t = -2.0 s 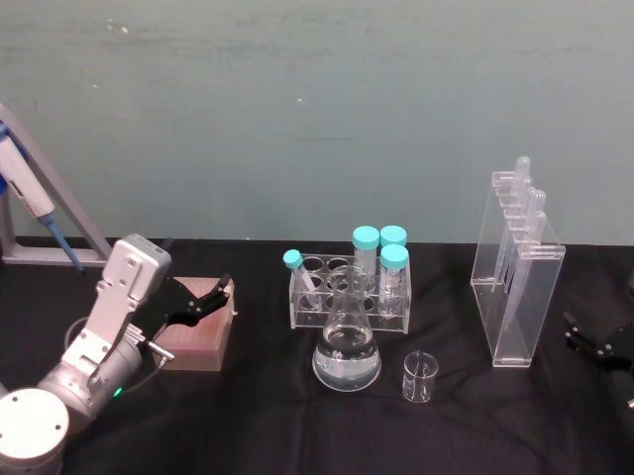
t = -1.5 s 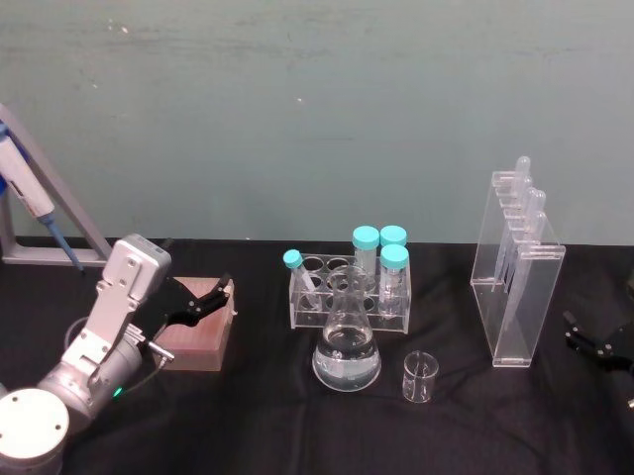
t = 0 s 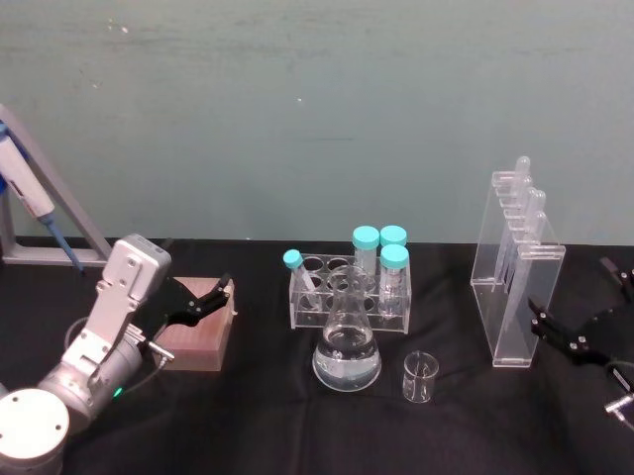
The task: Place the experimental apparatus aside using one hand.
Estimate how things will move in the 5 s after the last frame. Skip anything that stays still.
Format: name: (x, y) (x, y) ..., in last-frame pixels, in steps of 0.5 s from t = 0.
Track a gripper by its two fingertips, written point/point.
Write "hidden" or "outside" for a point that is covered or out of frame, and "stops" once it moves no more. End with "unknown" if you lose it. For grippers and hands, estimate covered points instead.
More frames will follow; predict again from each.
robot's right gripper: (535, 299)/(603, 265) (519, 264)/(591, 236) (500, 232)/(575, 214) (512, 235)/(587, 222) (513, 245)/(585, 234) (510, 244)/(581, 236) (503, 242)/(571, 234) (498, 238)/(566, 232) stops

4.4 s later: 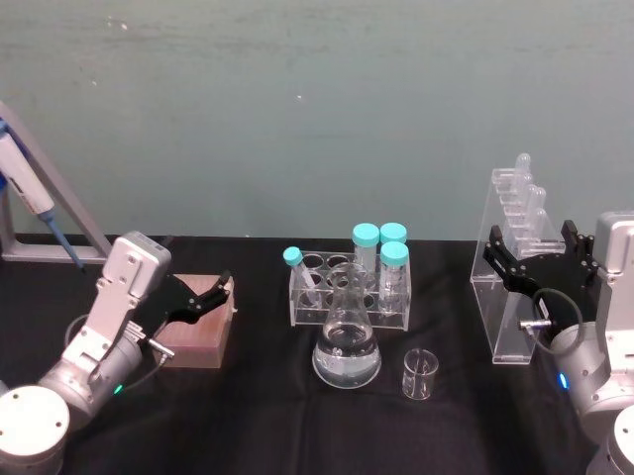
robot's right gripper: (498, 237)/(567, 231) (496, 236)/(564, 231) (494, 235)/(561, 230) (493, 233)/(560, 228) (490, 232)/(557, 227) (492, 229)/(558, 224) (491, 228)/(557, 222) stops

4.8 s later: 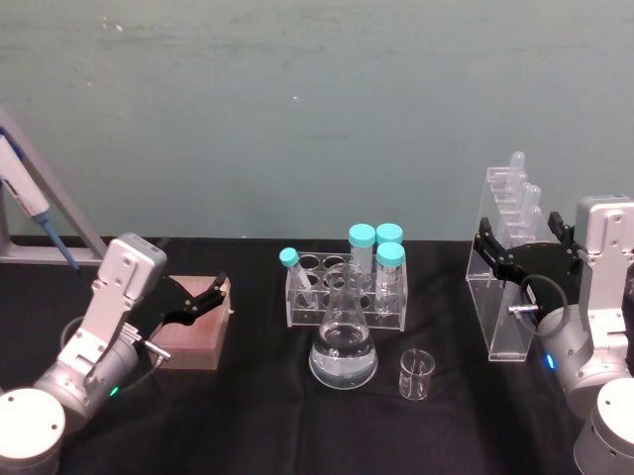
clear acrylic dropper rack: (510, 262) (509, 262) (509, 262) (514, 265) (521, 262) (527, 254) (535, 248) (554, 246) (580, 245) (601, 247) (618, 249)
robot's right gripper: (492, 228)/(557, 223) (504, 226)/(545, 223) (504, 226)/(544, 223) (508, 226)/(548, 223) (521, 223)/(561, 222) (525, 209)/(566, 208) (532, 202)/(574, 201) (551, 200)/(593, 199) (581, 200)/(624, 199) (606, 203)/outside (628, 204)/outside

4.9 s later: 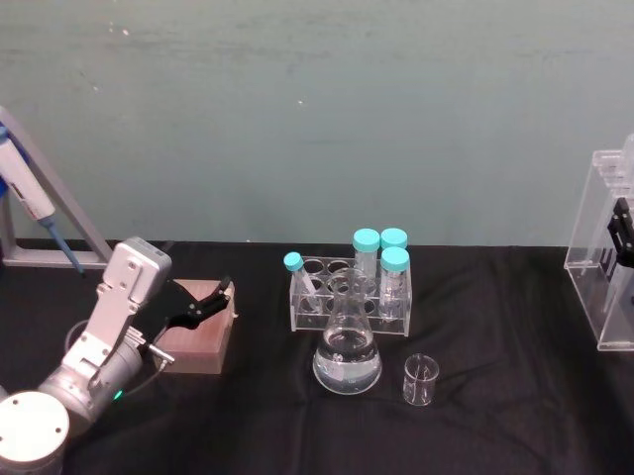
clear acrylic dropper rack: (616, 248) (624, 249) (624, 252) (623, 256) stops
robot's right gripper: (624, 203)/outside outside outside (627, 218)/outside (629, 220)/outside outside outside outside (630, 224)/outside (622, 225)/outside (622, 225)/outside

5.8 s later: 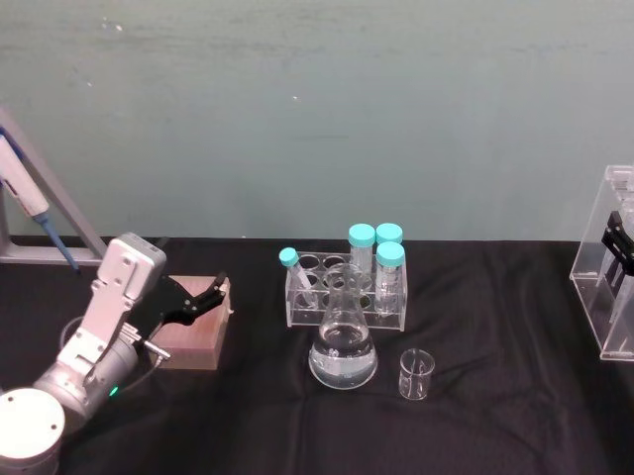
robot's right gripper: (621, 223)/outside (626, 215)/outside (631, 196)/outside (612, 173)/outside (555, 178)/(626, 158) (510, 214)/(573, 188) (487, 260)/(542, 228) (476, 308)/(524, 272) (462, 336)/(504, 296) (446, 346)/(485, 304) (442, 339)/(482, 299)

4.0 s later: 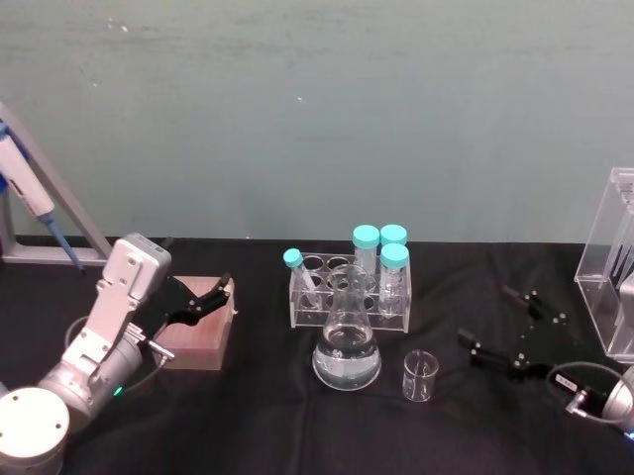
robot's right gripper: (462, 336)/(504, 296) (446, 346)/(485, 304) (442, 339)/(482, 299) (442, 340)/(482, 299) (442, 340)/(482, 299) (437, 342)/(475, 299) (425, 350)/(459, 302) (412, 362)/(441, 311) (408, 370)/(436, 319) (404, 375)/(430, 325) (401, 380)/(426, 331)

